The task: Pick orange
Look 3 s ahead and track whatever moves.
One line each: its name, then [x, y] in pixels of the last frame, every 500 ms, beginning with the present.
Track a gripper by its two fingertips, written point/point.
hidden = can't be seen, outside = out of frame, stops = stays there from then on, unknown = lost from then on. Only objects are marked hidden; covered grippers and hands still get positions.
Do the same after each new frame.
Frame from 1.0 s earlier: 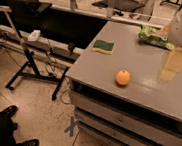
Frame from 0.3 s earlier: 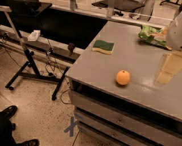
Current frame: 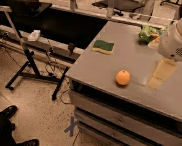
orange: [123, 78] [123, 78] [123, 78] [123, 78] [123, 78] [124, 73] [124, 70]
robot gripper: [148, 90]/[148, 46] [135, 93]/[138, 54] [128, 91]/[132, 59] [123, 87]/[128, 62] [118, 83]/[124, 65] [119, 78]/[123, 66] [119, 74]/[123, 62]

